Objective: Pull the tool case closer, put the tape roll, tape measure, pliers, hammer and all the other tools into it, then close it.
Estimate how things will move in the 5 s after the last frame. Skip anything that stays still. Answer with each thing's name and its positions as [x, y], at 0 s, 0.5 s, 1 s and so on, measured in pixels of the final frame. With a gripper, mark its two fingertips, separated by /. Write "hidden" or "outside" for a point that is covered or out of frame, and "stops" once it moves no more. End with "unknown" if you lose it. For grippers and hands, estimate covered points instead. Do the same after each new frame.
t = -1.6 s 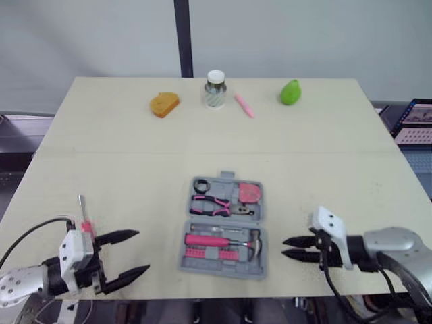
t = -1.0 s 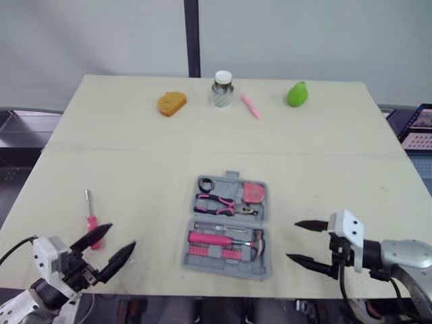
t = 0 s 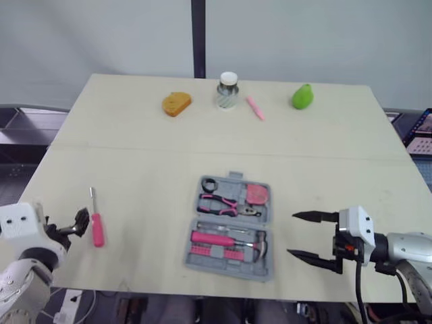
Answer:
pink-handled screwdriver: [97, 220] [97, 220] [97, 220] [99, 218] [102, 217] [100, 218] [103, 216] [111, 190] [132, 193] [162, 215] [193, 237]
left gripper: [37, 206]/[86, 209] [55, 210]/[97, 211] [71, 218]/[107, 216] [77, 218]/[109, 216] [81, 217]/[113, 215] [86, 213]/[117, 211] [99, 215]/[108, 213] [105, 188]/[117, 189] [126, 191]/[136, 194] [157, 214]/[163, 219] [188, 237]/[190, 243]
right gripper: [292, 215]/[286, 250] [292, 214]/[286, 249] [293, 212]/[286, 247] [293, 212]/[286, 246] [299, 216]/[291, 252] [302, 219]/[294, 255] [302, 217]/[294, 253] [301, 211]/[292, 246] [301, 213]/[292, 247] [301, 220]/[294, 255] [302, 226]/[295, 262]

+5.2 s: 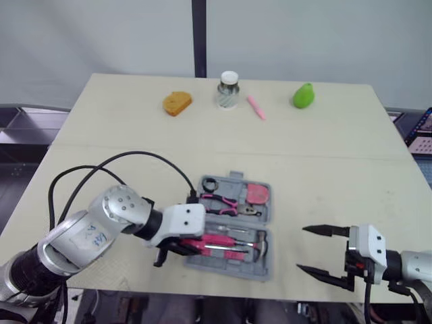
pink-handled screwdriver: [205, 246] [213, 256] [218, 261] [222, 262] [224, 263] [227, 265] stops
left gripper: [200, 246]/[201, 253] [208, 255]/[209, 262] [216, 259]/[217, 266] [221, 260]/[221, 268] [224, 261]/[224, 269] [227, 262]/[227, 270] [232, 261]/[232, 268] [238, 258]/[239, 264] [239, 255]/[241, 261] [225, 253]/[227, 258] [215, 252]/[216, 256]
right gripper: [302, 229]/[296, 265] [301, 232]/[297, 270] [300, 235]/[298, 274] [302, 235]/[298, 274] [304, 234]/[300, 273] [306, 232]/[301, 271] [307, 230]/[302, 268] [307, 227]/[302, 265] [307, 225]/[302, 263] [308, 228]/[304, 266] [310, 232]/[306, 270]

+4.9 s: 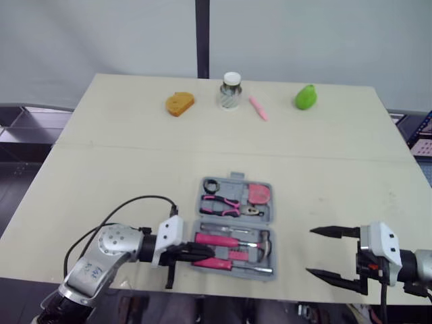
left gripper: [214, 251]/[215, 255] [220, 254]/[221, 258] [224, 258]/[225, 260] [225, 260]/[226, 263] [227, 262]/[227, 266] [228, 264]/[229, 267] [230, 265]/[231, 269] [199, 226]/[200, 229] [166, 228]/[168, 230] [141, 253]/[142, 255] [140, 256]/[141, 258]
right gripper: [309, 231]/[305, 269] [312, 235]/[308, 274] [313, 238]/[310, 278] [314, 239]/[311, 278] [315, 239]/[312, 279] [317, 239]/[312, 279] [319, 240]/[313, 279] [308, 225]/[304, 264] [301, 234]/[298, 253] [298, 251]/[297, 253] [299, 255]/[298, 257]

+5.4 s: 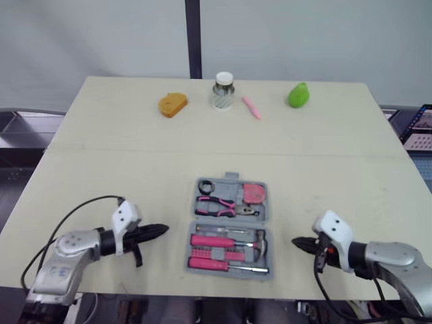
pink-handled screwdriver: [225, 266] [226, 267] [226, 267] [228, 269] [229, 275] [227, 281] [227, 285] [228, 287] stops
grey tool case: [230, 228] [230, 228] [230, 228] [231, 230] [231, 234] [231, 239] [230, 242] stops
left gripper: [168, 226]/[169, 228] [183, 222]/[184, 224] [195, 220]/[196, 222] [197, 221]/[198, 223] [197, 226]/[198, 228] [197, 230]/[198, 232] [197, 232]/[198, 234] [196, 235]/[197, 237] [196, 236]/[197, 238] [190, 237]/[191, 239] [179, 238]/[180, 240]
right gripper: [292, 240]/[292, 242] [283, 233]/[283, 235] [274, 226]/[273, 228] [263, 224]/[263, 225] [264, 228]/[264, 230] [265, 234]/[265, 236] [265, 238]/[265, 240] [265, 238]/[265, 240] [265, 238]/[265, 240] [268, 239]/[268, 242] [284, 231]/[284, 233]

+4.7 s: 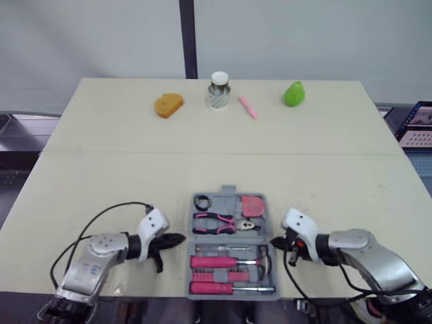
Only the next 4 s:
grey tool case: [231, 245] [231, 244] [232, 244] [232, 244] [231, 243] [231, 243] [229, 242] [228, 254] [230, 269]
left gripper: [186, 236]/[186, 238] [175, 239]/[175, 241] [197, 277]/[198, 279] [212, 270]/[213, 273] [212, 271]/[212, 274] [211, 272]/[212, 275] [210, 273]/[211, 275] [198, 273]/[199, 276] [146, 261]/[147, 263]
right gripper: [271, 240]/[270, 242] [293, 225]/[293, 227] [288, 198]/[276, 213] [277, 200]/[266, 209] [268, 201]/[259, 205] [259, 202]/[253, 200] [251, 204]/[244, 201] [258, 211]/[250, 232] [262, 248]/[260, 279]

